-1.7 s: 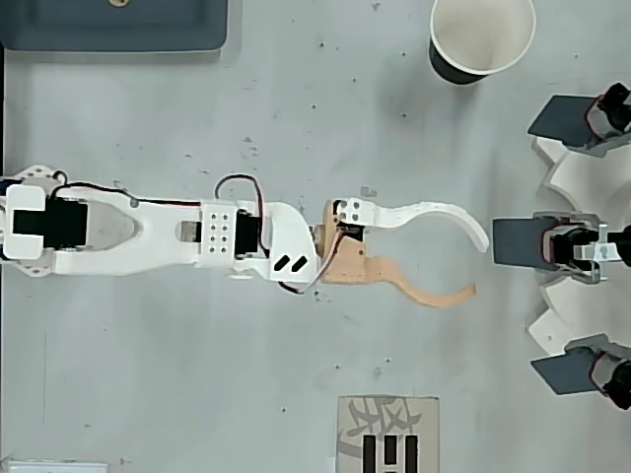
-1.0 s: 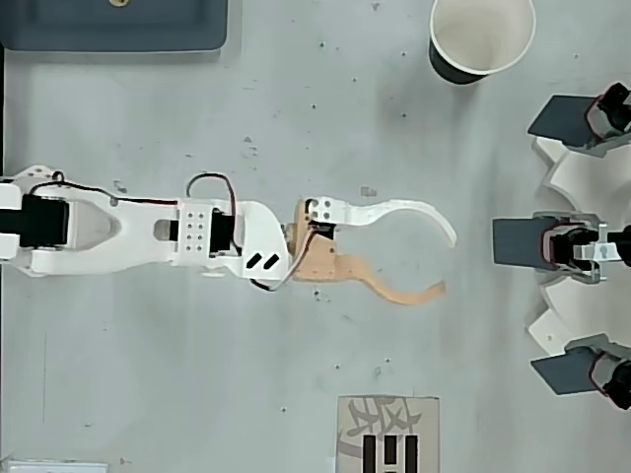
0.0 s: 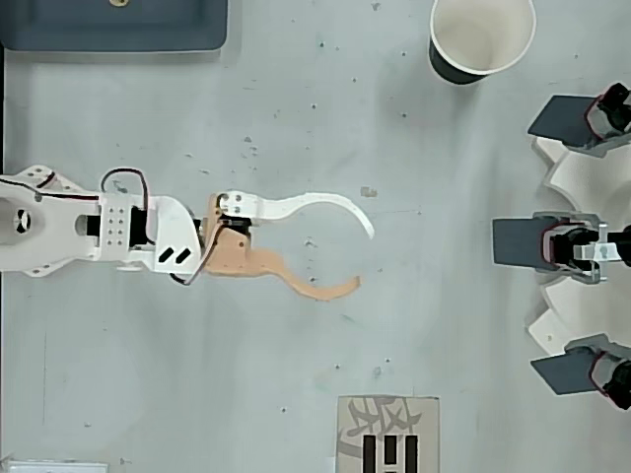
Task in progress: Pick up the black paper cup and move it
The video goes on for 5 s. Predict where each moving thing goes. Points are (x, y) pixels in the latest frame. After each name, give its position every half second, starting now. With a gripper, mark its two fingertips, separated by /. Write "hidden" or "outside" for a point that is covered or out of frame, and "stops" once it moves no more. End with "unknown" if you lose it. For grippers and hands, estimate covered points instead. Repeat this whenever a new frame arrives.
gripper: (332, 248)/(332, 237) (305, 205)/(303, 184) (303, 171)/(294, 123) (347, 134)/(326, 60) (398, 112)/(374, 38) (444, 88)/(418, 14) (479, 71)/outside (484, 58)/outside (484, 48)/outside (488, 44)/outside (489, 44)/(472, 1)

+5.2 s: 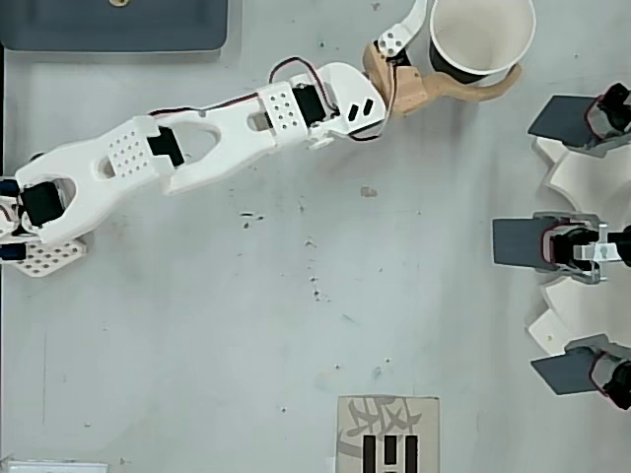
black paper cup with white interior: (480, 32) (482, 33) (486, 42) (486, 37) (448, 62) (411, 87) (385, 130) (361, 177) (338, 225) (366, 239) (402, 242)
gripper: (489, 44)/(474, 5) (492, 42)/(481, 13) (490, 43)/(485, 30) (489, 40)/(484, 27) (459, 70)/(454, 57) (416, 92)/(412, 79) (375, 136)/(371, 122) (345, 177)/(343, 164) (339, 235)/(339, 221) (365, 249)/(365, 235) (407, 252)/(407, 237)

